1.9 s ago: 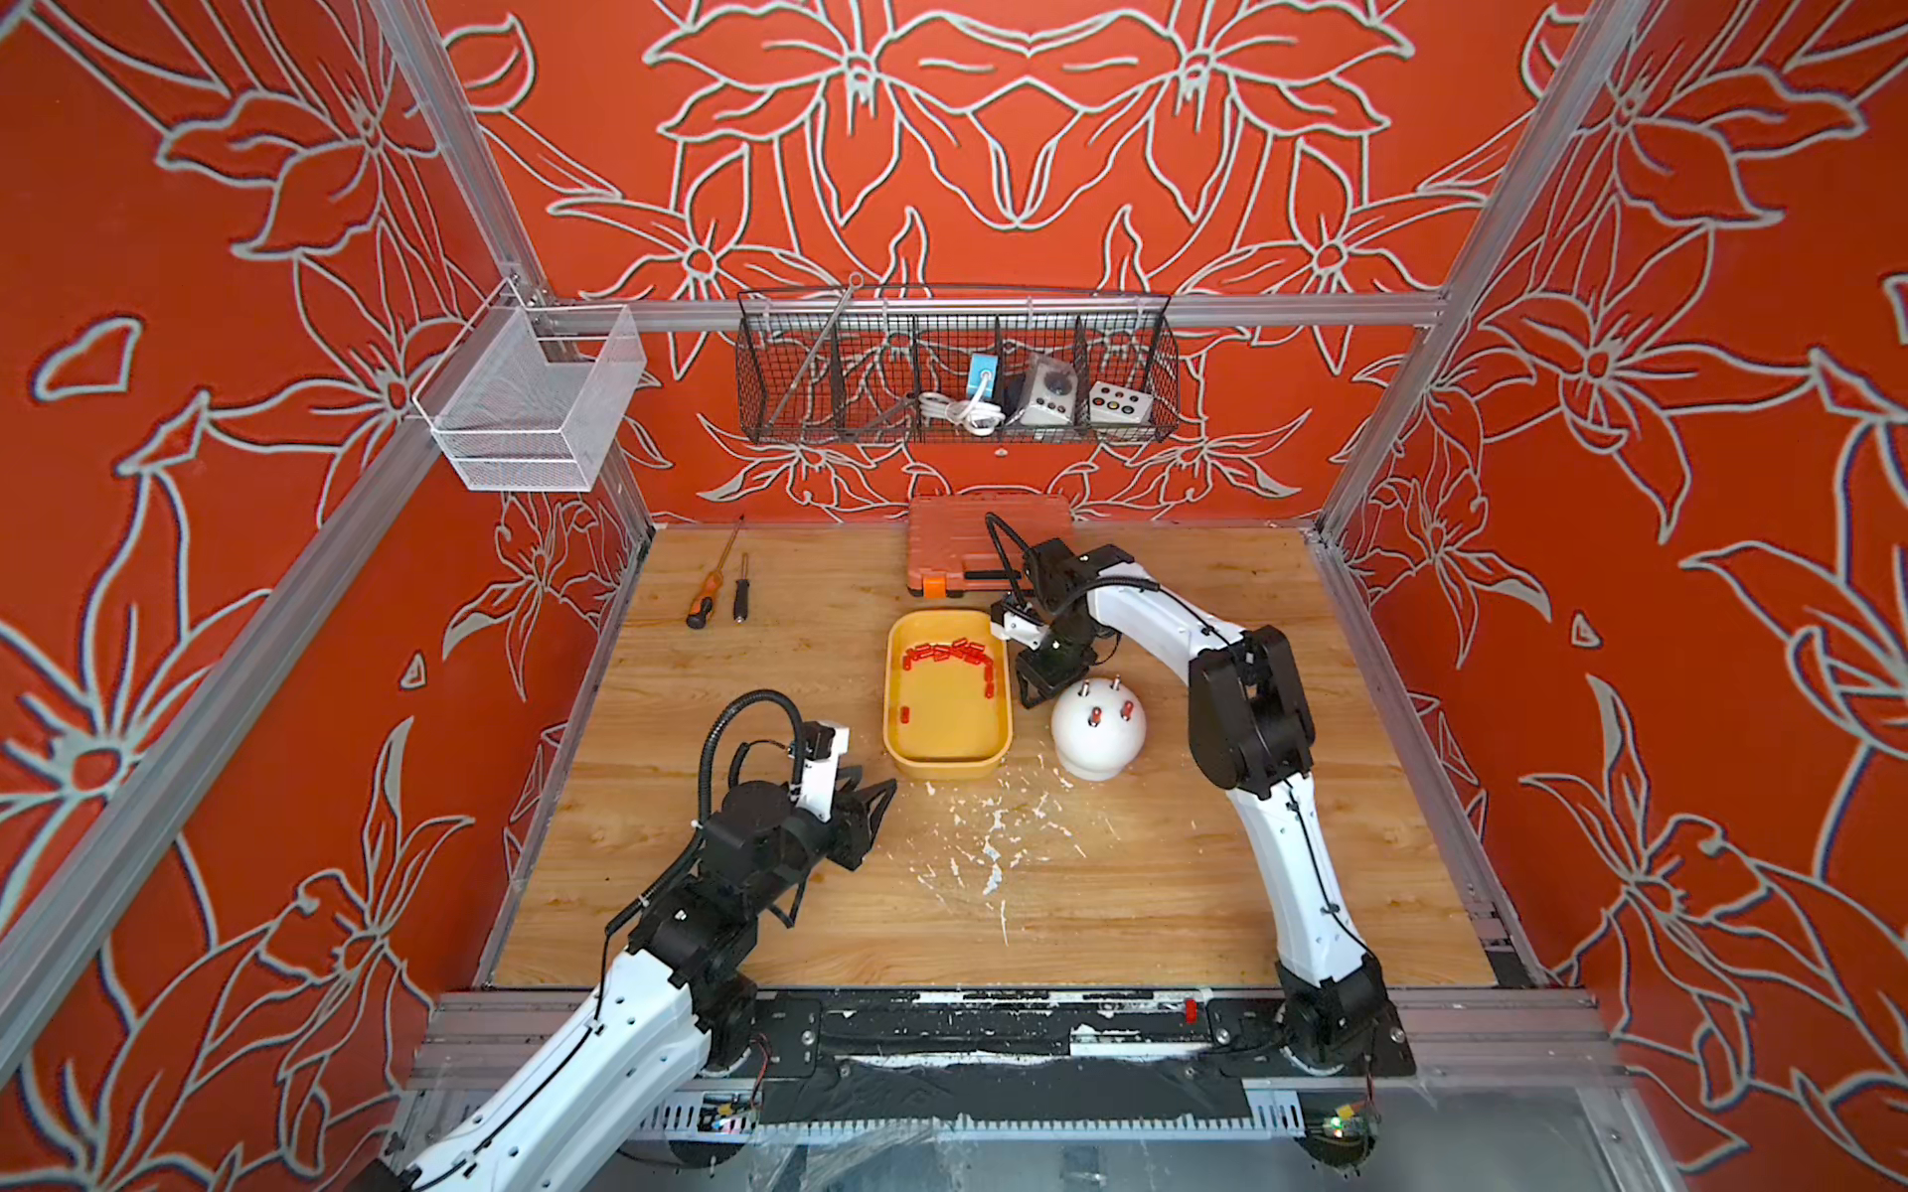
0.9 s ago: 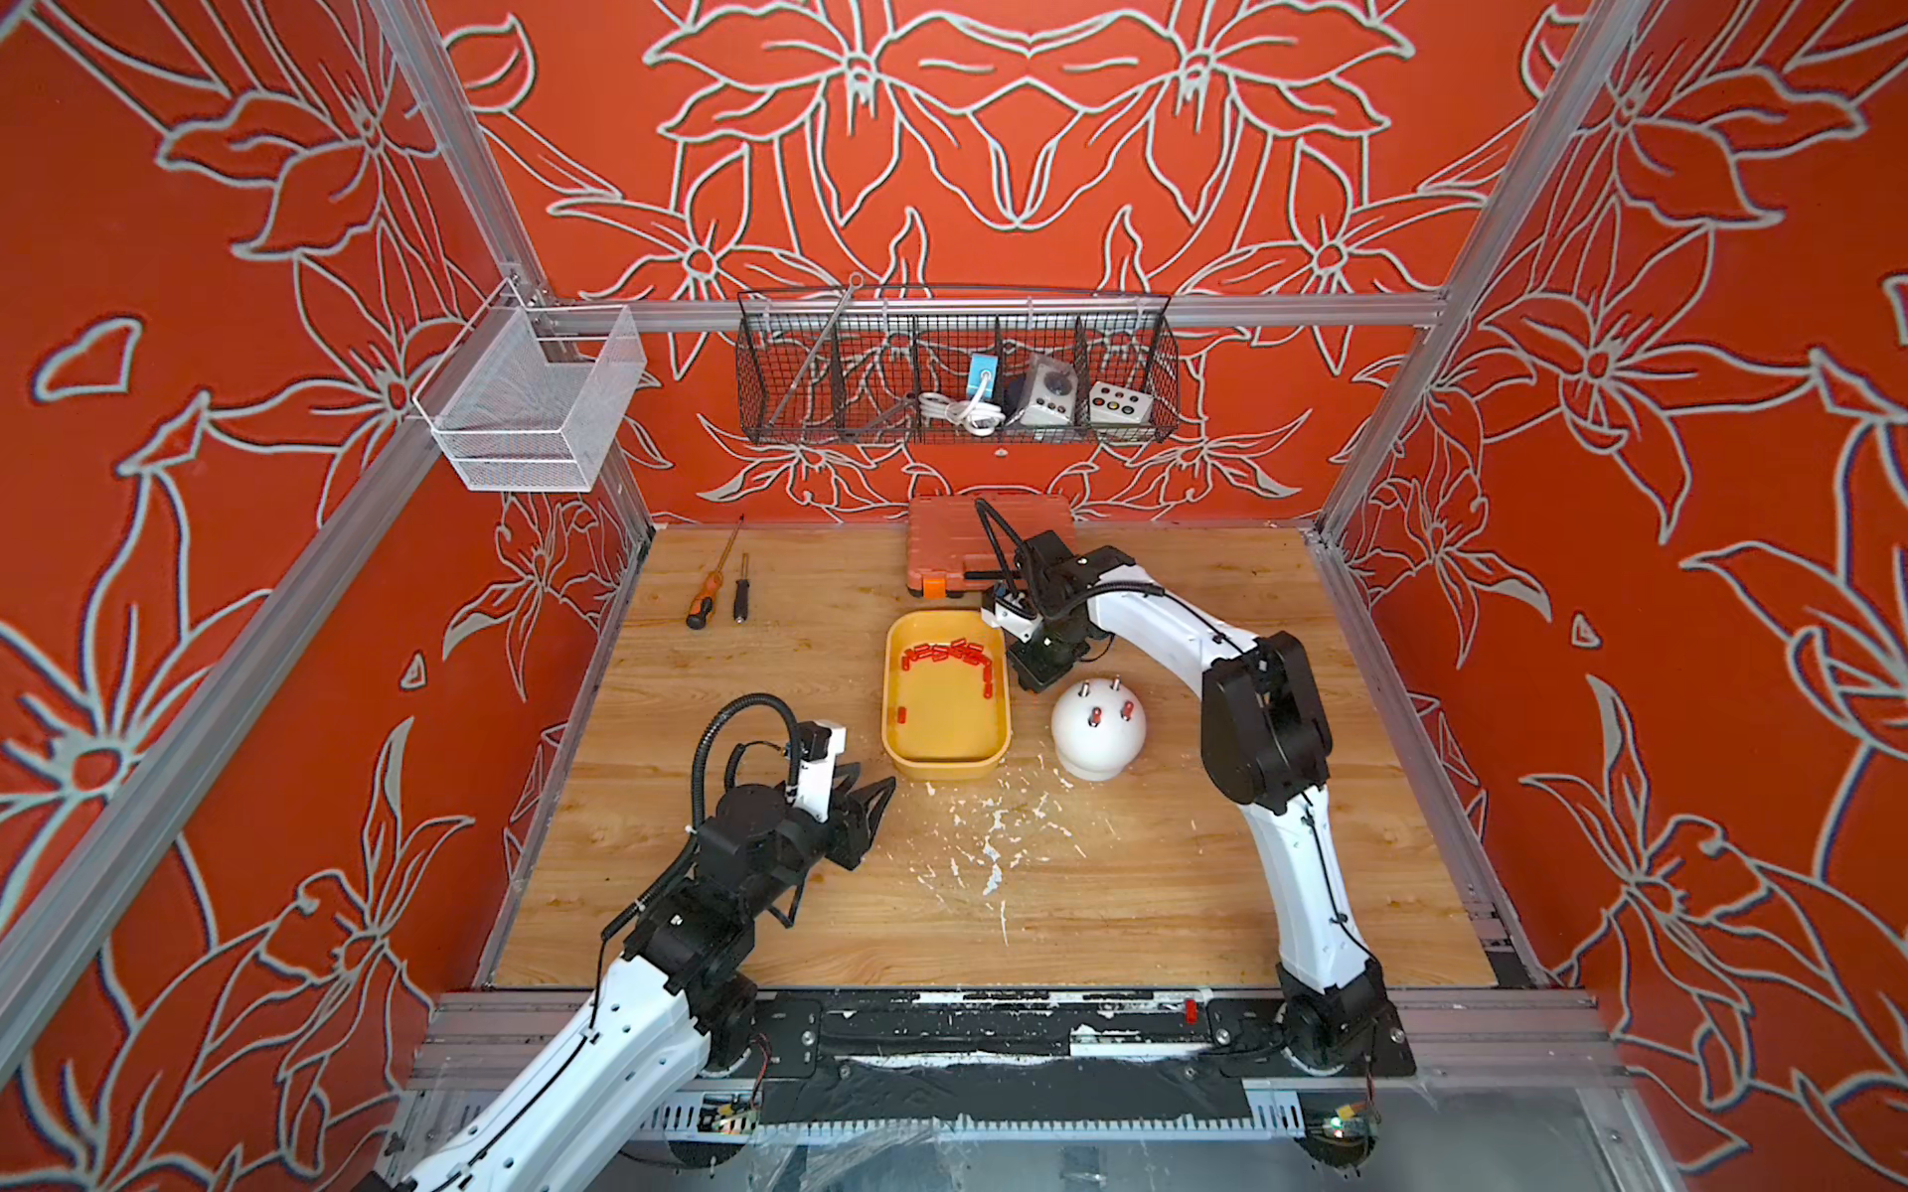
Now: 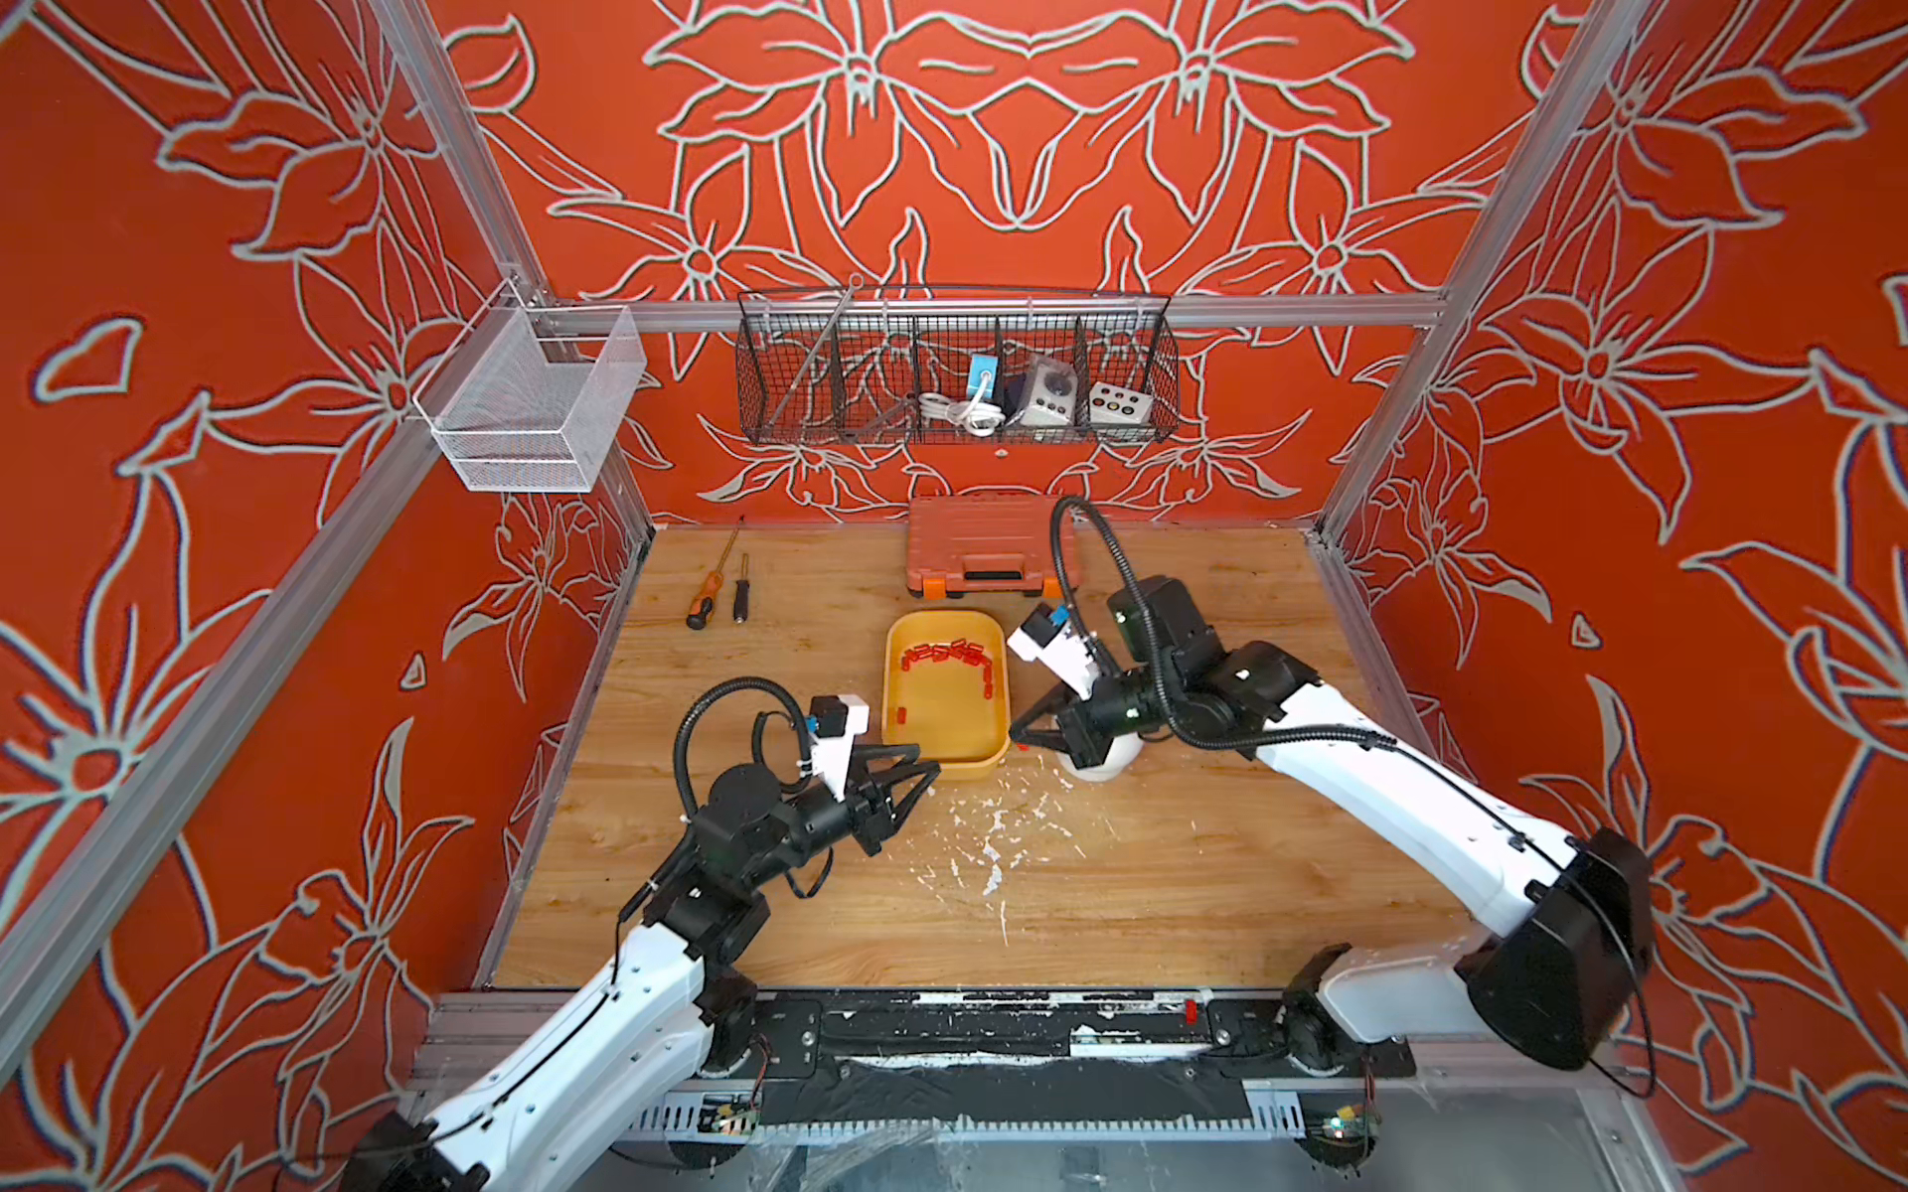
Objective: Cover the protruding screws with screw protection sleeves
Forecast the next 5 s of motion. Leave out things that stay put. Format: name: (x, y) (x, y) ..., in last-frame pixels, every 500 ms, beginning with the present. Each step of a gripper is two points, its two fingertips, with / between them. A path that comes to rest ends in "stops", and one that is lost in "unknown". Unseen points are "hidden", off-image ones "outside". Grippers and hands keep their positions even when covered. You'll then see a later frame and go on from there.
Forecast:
red screw sleeve: (1017, 745) hidden hidden (993, 849) (991, 853) (990, 851) (995, 851) (1020, 872) stops
left gripper: (915, 748)/(939, 769) (856, 781)/(886, 796) (854, 783)/(883, 798) (851, 784)/(881, 799) (850, 784)/(879, 799) (870, 791)/(900, 814) (909, 809)/(936, 846) (966, 849)/(981, 903) (999, 866)/(1006, 925) (1008, 872)/(1011, 905) (1010, 873)/(1010, 885)
right gripper: (1011, 733)/(1017, 742) (996, 843)/(1005, 852) (979, 858)/(994, 867) (988, 859)/(1001, 877) (993, 857)/(1002, 874) (989, 849)/(996, 860) (993, 842)/(998, 851) (1021, 865)/(1027, 876) stops

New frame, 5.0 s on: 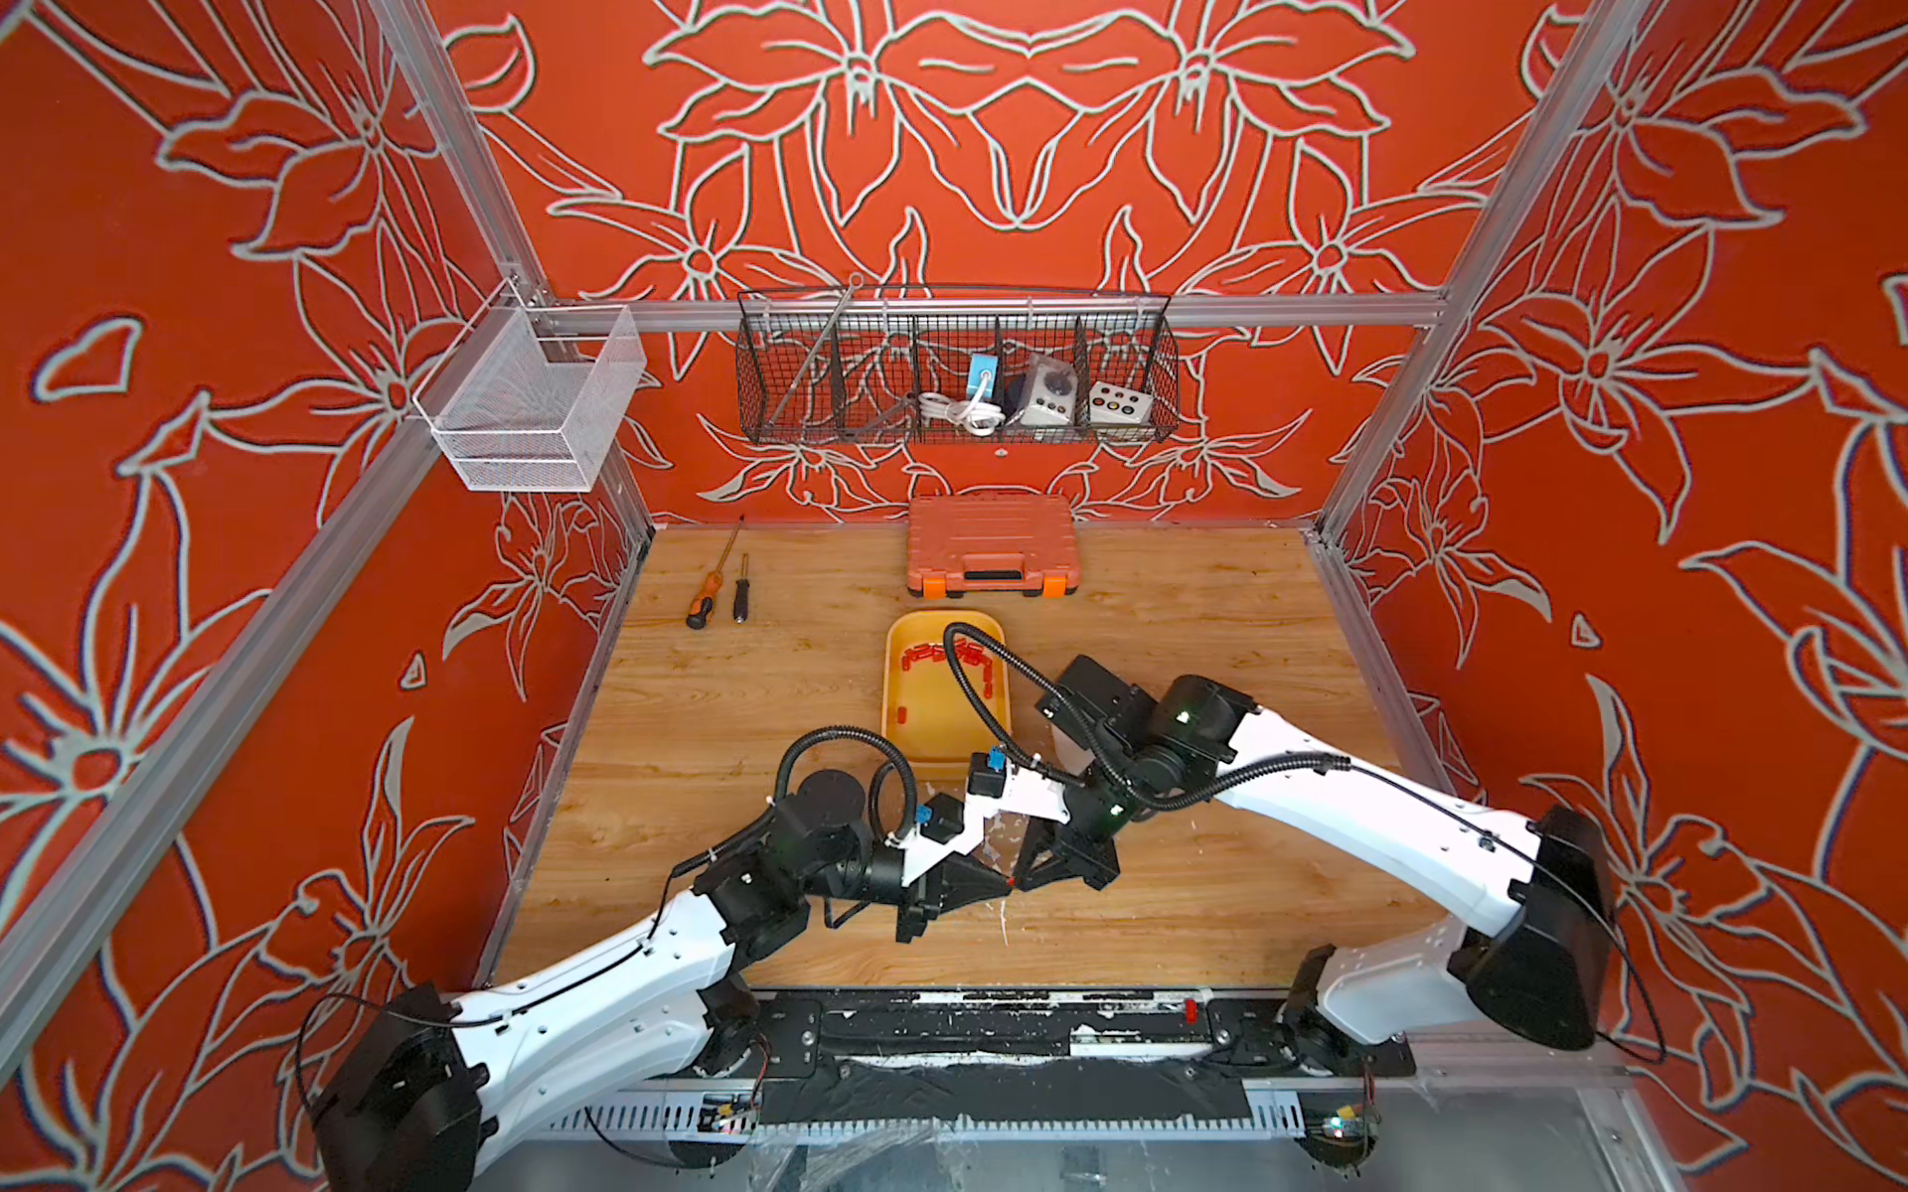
red screw sleeve: (1011, 882) (1005, 787) (1009, 738) (1011, 717) (1011, 718) (1011, 718) (1011, 711) (1030, 739) (1012, 776) (994, 805) (988, 805)
left gripper: (1011, 879)/(1011, 891) (999, 784)/(1002, 796) (1003, 737)/(1006, 747) (1006, 717)/(1008, 726) (1008, 718)/(1008, 727) (1008, 718)/(1008, 727) (991, 718)/(1005, 744) (973, 759)/(1002, 808) (975, 772)/(1005, 823) (978, 783)/(1007, 831) (979, 791)/(1005, 828)
right gripper: (1014, 873)/(1022, 891) (1073, 742)/(1052, 817) (1041, 699)/(1036, 741) (1022, 683)/(1025, 708) (1016, 692)/(1019, 712) (1014, 702)/(1017, 715) (1014, 699)/(1017, 708) (1036, 722)/(1039, 734) (1017, 758)/(1018, 768) (997, 787)/(997, 796) (991, 787)/(991, 797)

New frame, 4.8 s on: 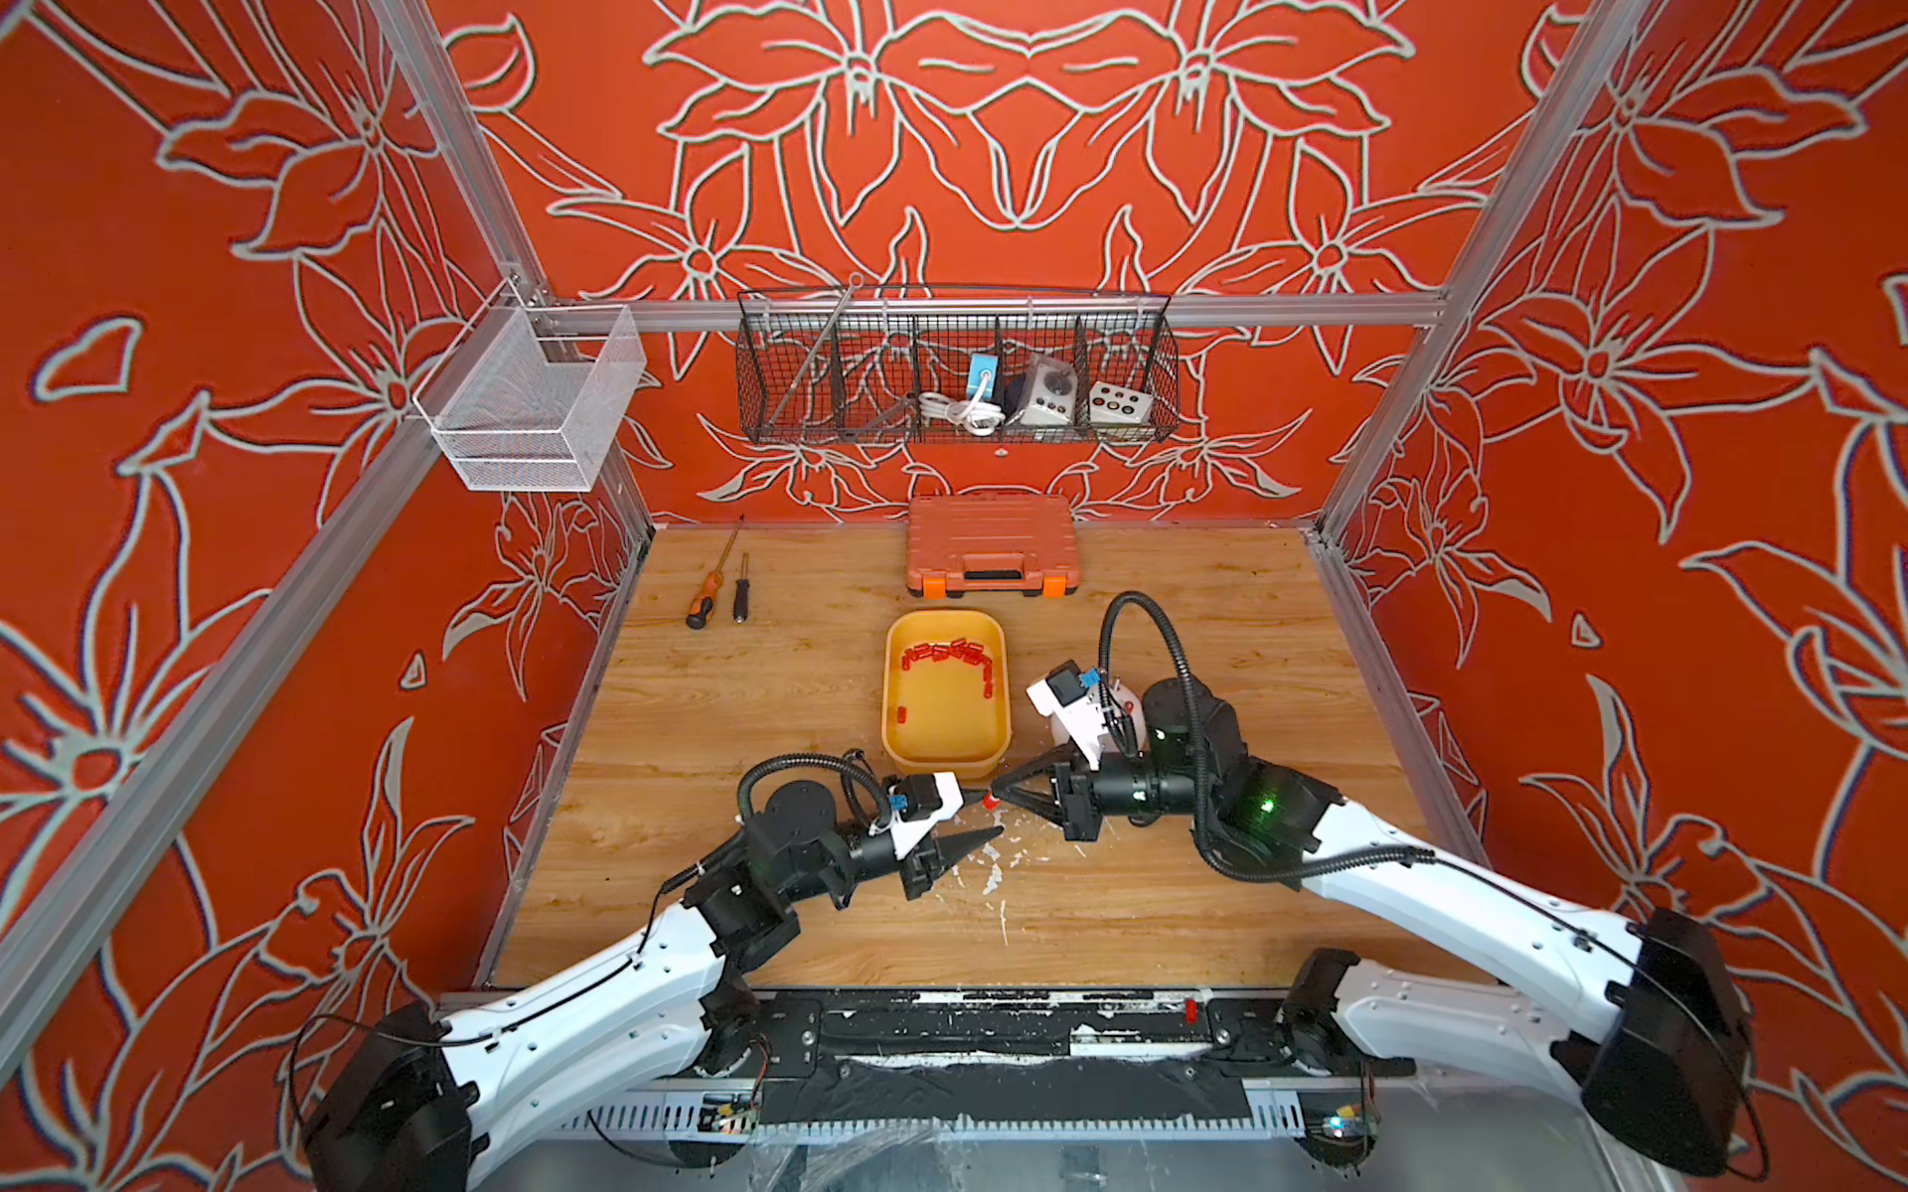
red screw sleeve: (990, 805) (984, 805) (984, 806) (987, 797) (1030, 712) (1065, 667) (1081, 677) stops
right gripper: (993, 787)/(993, 796) (988, 787)/(988, 798) (987, 785)/(987, 797) (987, 779)/(990, 788) (1033, 696)/(1036, 706) (1068, 652)/(1071, 663) (1084, 660)/(1087, 671) stops

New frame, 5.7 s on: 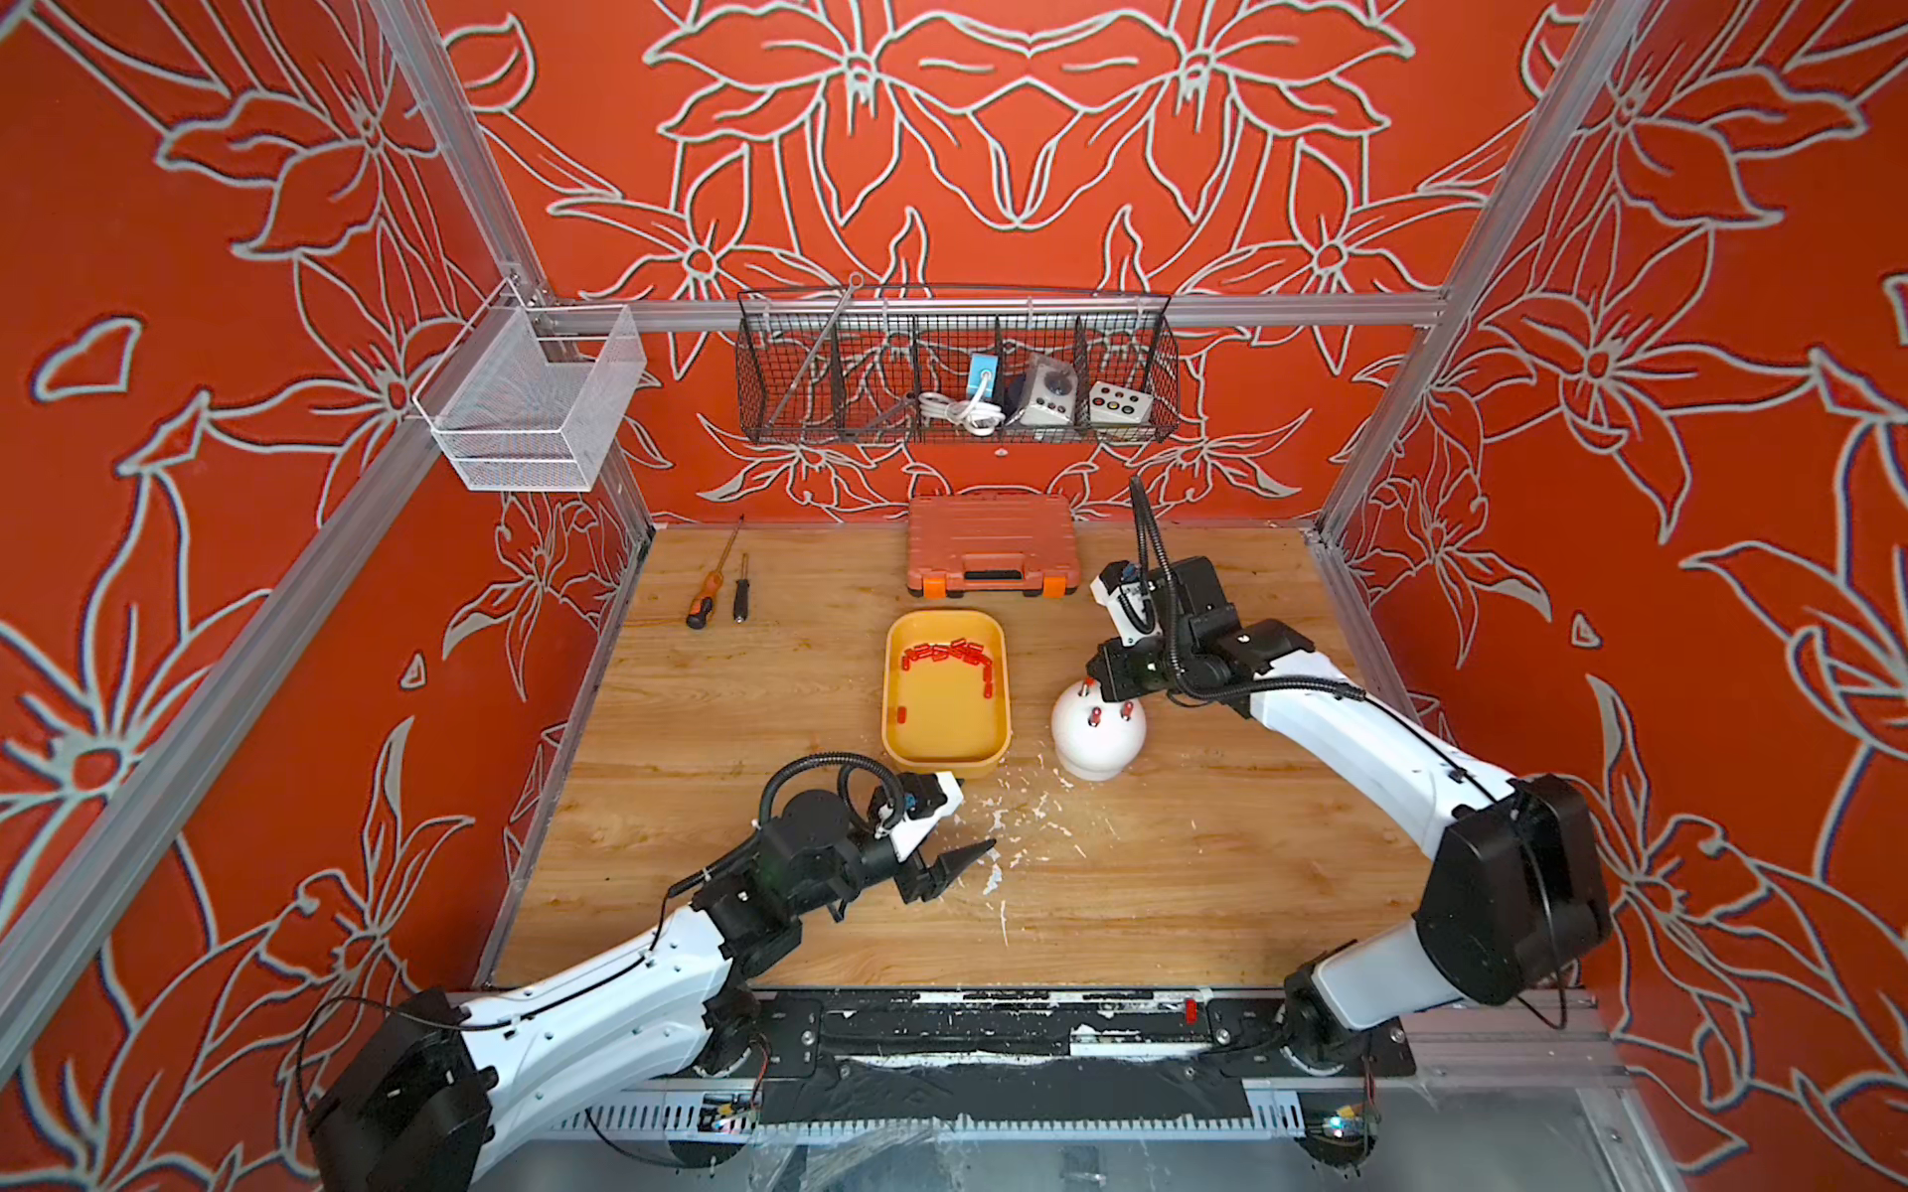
left gripper: (963, 787)/(999, 840) (963, 787)/(999, 840) (963, 787)/(999, 840) (963, 787)/(999, 840) (963, 787)/(999, 840) (963, 787)/(999, 840) (955, 745)/(981, 793) (945, 692)/(959, 733) (935, 639)/(938, 673) (971, 655)/(966, 685) (993, 676)/(984, 701)
right gripper: (1085, 668)/(1088, 676) (1080, 673)/(1084, 682) (1074, 678)/(1080, 687) (1070, 675)/(1079, 686) (1066, 669)/(1079, 683) (1062, 663)/(1079, 680) (1066, 670)/(1074, 690) (1072, 681)/(1069, 703) (1078, 692)/(1063, 716) (1108, 687)/(1085, 709) (1115, 685)/(1091, 706)

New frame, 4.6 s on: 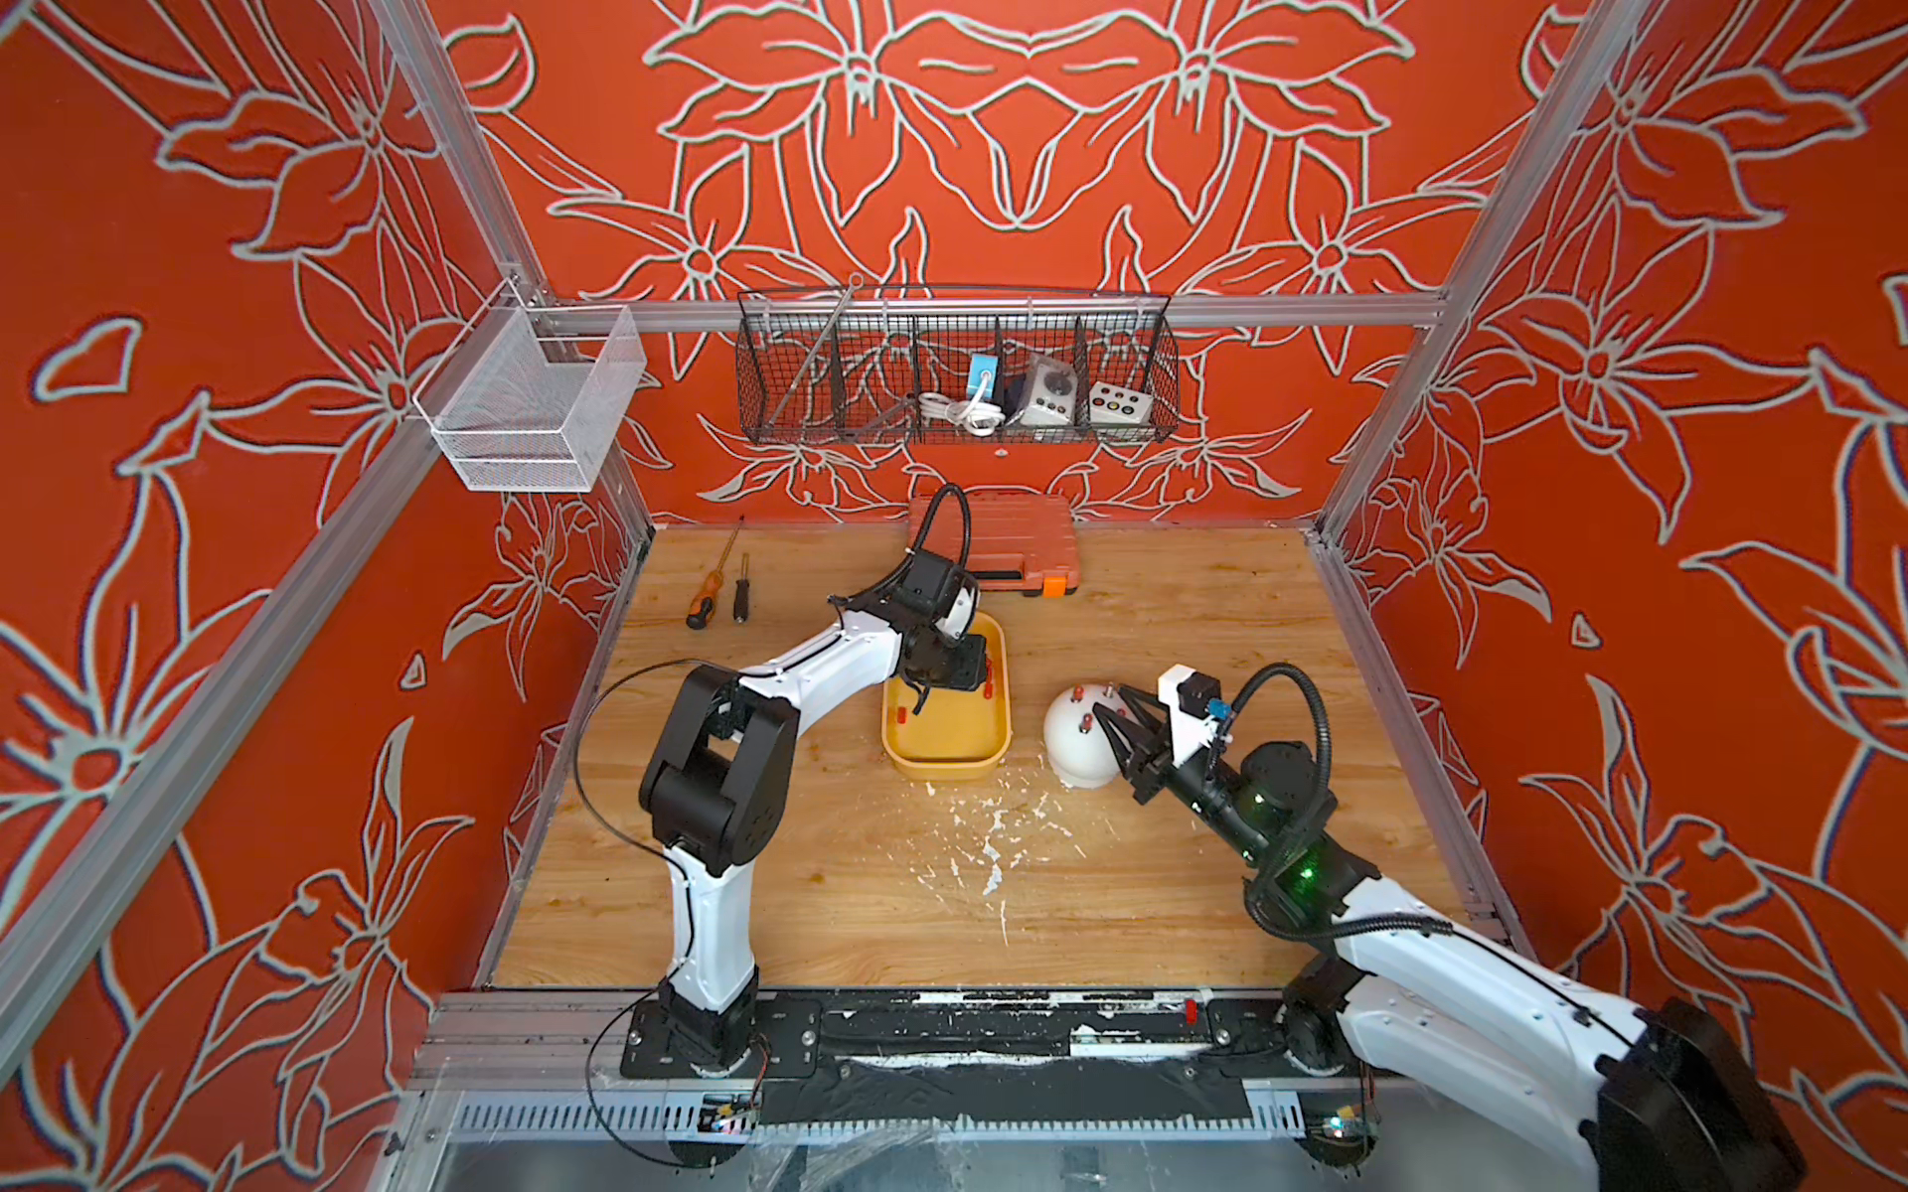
left gripper: (981, 662)/(975, 691) (996, 679)/(987, 703) (996, 685)/(987, 706) (987, 682)/(981, 700) (984, 679)/(978, 694) (993, 683)/(987, 700) (993, 685)/(987, 698) (990, 688)/(984, 700) (971, 707)/(972, 717) (984, 819)/(989, 826) (1004, 874)/(1011, 881)
right gripper: (1115, 685)/(1091, 706) (1115, 685)/(1091, 706) (1118, 685)/(1091, 706) (1130, 682)/(1100, 700) (1130, 682)/(1100, 700) (1130, 682)/(1100, 700) (1130, 682)/(1098, 700) (1130, 682)/(1097, 700) (1127, 685)/(1092, 705) (1147, 727)/(1113, 752) (1171, 744)/(1135, 770)

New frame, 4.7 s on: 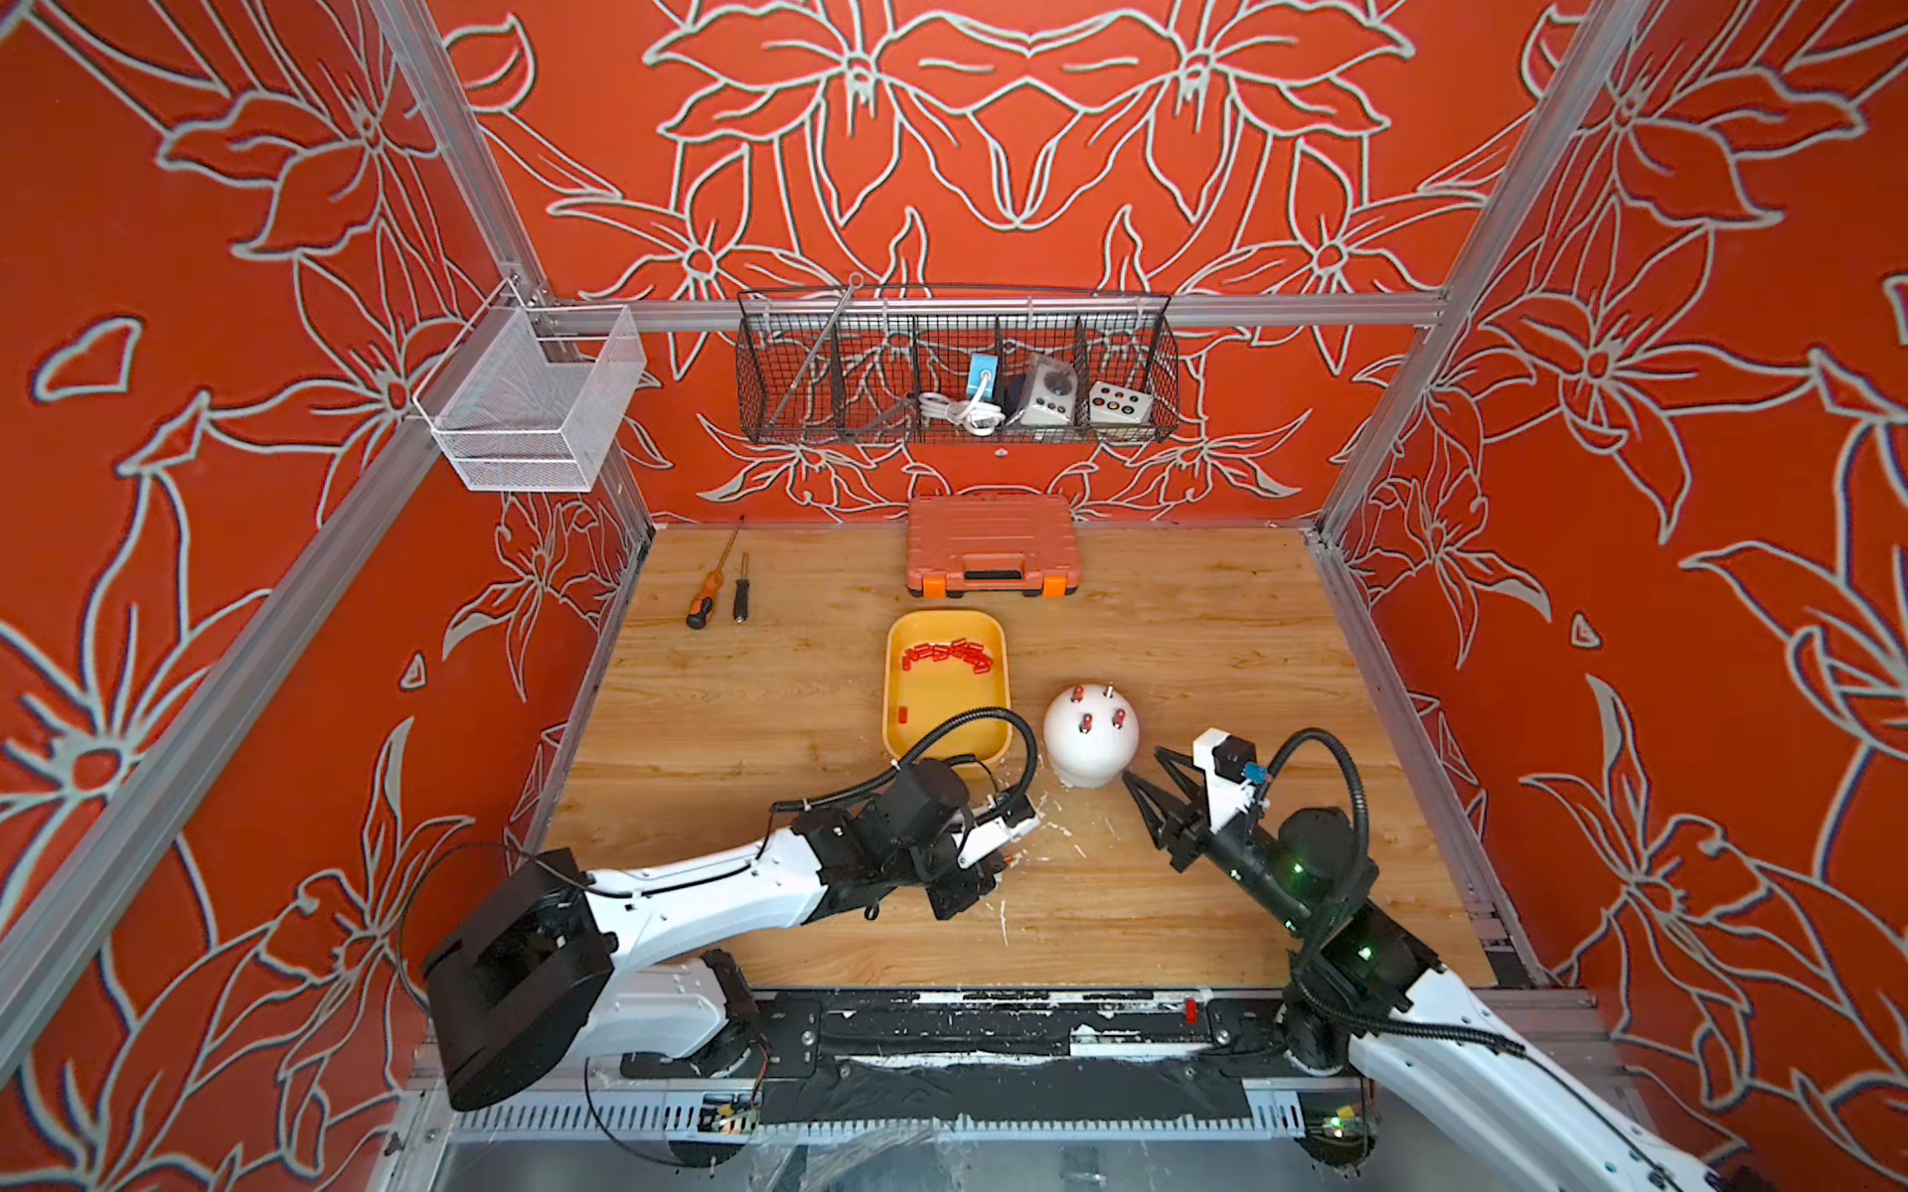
red screw sleeve: hidden hidden hidden (993, 825) hidden hidden hidden hidden hidden hidden (1002, 751)
left gripper: (993, 873)/(999, 879) (1001, 875)/(1011, 884) (957, 826)/(977, 845) (898, 769)/(928, 796) (868, 771)/(905, 799) (844, 766)/(889, 794) (839, 766)/(884, 793) (838, 766)/(882, 793) (850, 765)/(893, 794) (900, 763)/(932, 800) (966, 763)/(978, 808)
right gripper: (1157, 748)/(1124, 775) (1176, 743)/(1140, 766) (1152, 753)/(1121, 778) (1084, 766)/(1061, 796) (1012, 787)/(1005, 810) (983, 816)/(990, 831) (977, 825)/(988, 838) (975, 830)/(985, 839) (968, 805)/(975, 812) (972, 756)/(977, 765) (1002, 736)/(1005, 745)

